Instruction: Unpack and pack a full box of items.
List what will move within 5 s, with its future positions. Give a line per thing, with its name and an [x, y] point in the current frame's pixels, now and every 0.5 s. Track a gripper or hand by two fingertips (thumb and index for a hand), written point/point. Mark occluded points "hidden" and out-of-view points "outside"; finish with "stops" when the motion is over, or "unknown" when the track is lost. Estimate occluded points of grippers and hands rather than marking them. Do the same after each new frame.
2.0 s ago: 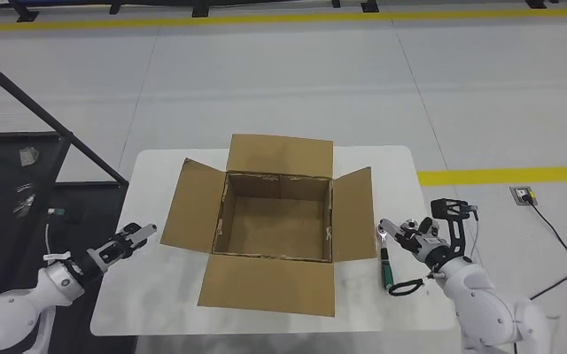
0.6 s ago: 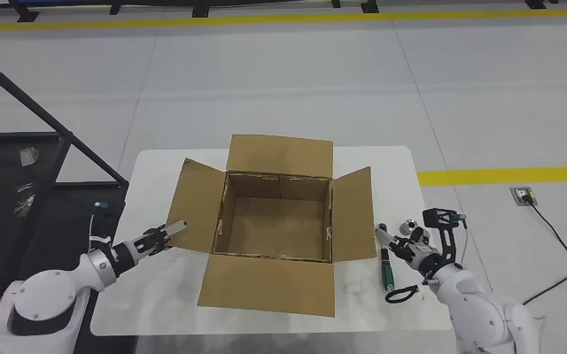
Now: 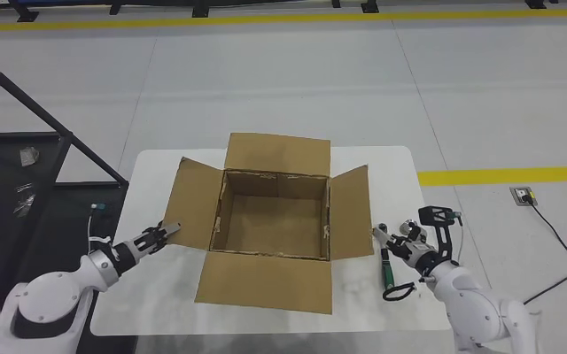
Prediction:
cardboard box: [268, 222] [265, 213] [259, 211] stops
green-handled ratchet wrench: [385, 258] [385, 258] [385, 258] [385, 258] [385, 258] [385, 256] [390, 224] [394, 192] hidden hidden hidden
passer-by's hand: outside outside outside outside outside [137, 11]/[127, 19] [151, 13]/[144, 21] [213, 14]/[211, 22] [334, 13]/[338, 21] [407, 12]/[415, 19] outside
robot's left gripper: [179, 223]/[179, 223] [176, 222]/[176, 222] [171, 219]/[171, 218] [159, 223]/[169, 208] [155, 227]/[160, 211] [153, 226]/[159, 211] [151, 226]/[157, 211] [141, 224]/[147, 210] [129, 229]/[128, 218] stops
robot's right gripper: [370, 231]/[412, 233] [372, 235]/[415, 237] [364, 250]/[413, 250] [358, 248]/[406, 248] [371, 249]/[400, 251] [377, 252]/[390, 253] [388, 225]/[389, 225] [363, 161]/[365, 161] [225, 172]/[226, 171] [219, 192]/[220, 191] [246, 202]/[247, 201]

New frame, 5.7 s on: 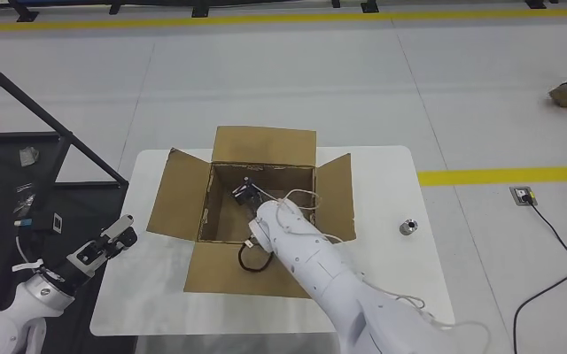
cardboard box: [257, 211] [256, 216] [256, 219] [256, 219] [256, 219] [257, 219] [259, 219] [262, 219] stops
robot's left gripper: [129, 229]/[129, 218] [129, 229]/[128, 218] [129, 229]/[129, 218] [128, 233]/[134, 219] [146, 230]/[161, 216] [158, 224]/[171, 214] [165, 220]/[166, 220] [169, 224]/[169, 223] [168, 226]/[168, 225] [170, 226]/[171, 226] [157, 232]/[173, 222]
robot's right gripper: [266, 216]/[267, 216] [276, 231]/[276, 231] [269, 239]/[284, 226] [252, 220]/[268, 208] [243, 191]/[261, 178] [235, 191]/[271, 166] [223, 194]/[256, 161] [249, 175]/[288, 141] [354, 160]/[410, 156] [394, 188]/[442, 198] [389, 219]/[437, 227]

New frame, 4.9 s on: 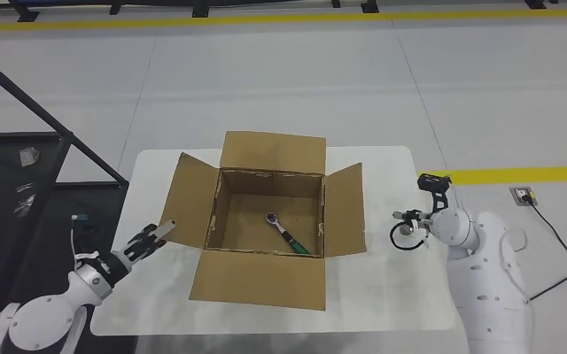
silver metal socket: [408, 227] [408, 227] [408, 227] [373, 188] [317, 163] hidden hidden hidden [291, 219] stops
robot's left gripper: [159, 231]/[173, 222] [156, 232]/[174, 220] [156, 232]/[175, 220] [153, 230]/[172, 218] [150, 231]/[166, 219] [150, 235]/[163, 224] [151, 236]/[165, 226] [150, 235]/[164, 225] [156, 233]/[171, 223] [175, 230]/[193, 227] [192, 230]/[212, 230]
robot's right gripper: [391, 214]/[438, 223] [394, 226]/[424, 232] [398, 223]/[421, 229] [396, 186]/[405, 187] [305, 159]/[314, 154] [268, 210]/[275, 203] [282, 217]/[288, 212] [277, 224]/[297, 208] [259, 219]/[286, 195] [251, 200]/[281, 171] [251, 195]/[270, 159]

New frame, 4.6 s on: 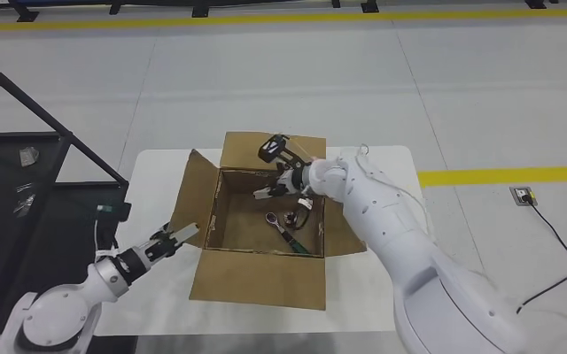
robot's left gripper: [179, 229]/[197, 227] [196, 231]/[217, 231] [209, 233]/[232, 233] [217, 235]/[240, 235] [224, 238]/[248, 239] [225, 236]/[250, 237] [225, 233]/[252, 234] [216, 219]/[237, 218] [181, 248]/[183, 250] [193, 286]/[199, 289] [200, 279]/[189, 283]
robot's right gripper: [252, 198]/[281, 168] [251, 199]/[268, 163] [246, 189]/[263, 151] [290, 182]/[304, 136] [357, 176]/[366, 149] [365, 172]/[376, 157] [341, 202]/[350, 186] [301, 208]/[308, 188] [276, 225]/[287, 199] [272, 228]/[284, 197] [276, 198]/[289, 168]

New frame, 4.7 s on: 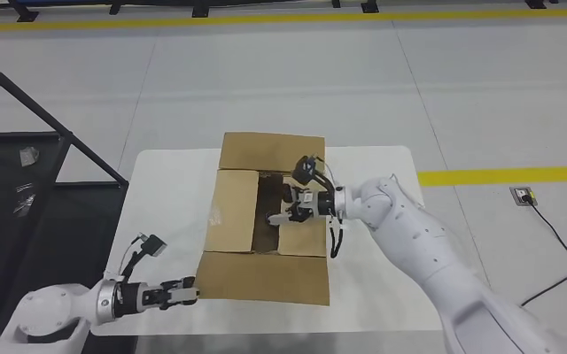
cardboard box: [268, 220] [268, 202] [268, 202] [268, 202] [268, 202] [268, 202] [268, 210] [267, 219] stops
robot's left gripper: [199, 288]/[197, 293] [200, 263]/[181, 261] [208, 233]/[199, 217] [215, 230]/[212, 215] [217, 227]/[216, 211] [219, 225]/[217, 210] [219, 227]/[219, 212] [222, 225]/[227, 210] [207, 210]/[209, 194] [184, 201]/[180, 188] [152, 199]/[131, 185]
robot's right gripper: [269, 223]/[281, 190] [284, 175]/[301, 152] [300, 145]/[327, 140] [304, 150]/[328, 154] [304, 150]/[328, 154] [296, 153]/[323, 158] [309, 150]/[321, 156] [325, 173]/[324, 177] [315, 184]/[315, 194] [308, 188]/[307, 202] [307, 190]/[309, 206]

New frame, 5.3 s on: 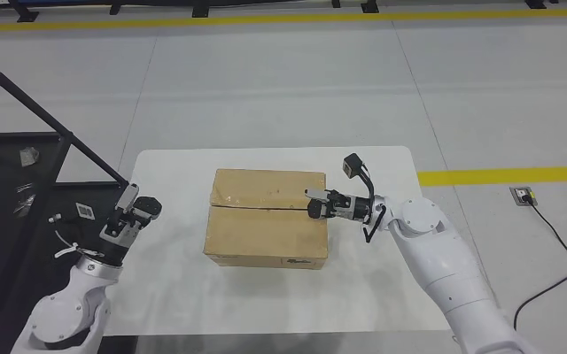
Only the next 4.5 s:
robot's left gripper: [153, 201]/[133, 187] [183, 242]/[161, 220] [194, 247]/[179, 217] [181, 221]/[161, 197] [160, 196]/[137, 176] [157, 205]/[137, 185] [156, 236]/[132, 212] [181, 241]/[163, 218] [205, 227]/[185, 202] [185, 209]/[161, 189]
robot's right gripper: [307, 190]/[309, 206] [307, 190]/[309, 206] [307, 190]/[309, 206] [307, 190]/[309, 206] [307, 190]/[309, 206] [307, 190]/[309, 206] [302, 196]/[308, 210] [300, 197]/[307, 209] [300, 199]/[308, 211] [299, 202]/[308, 213]

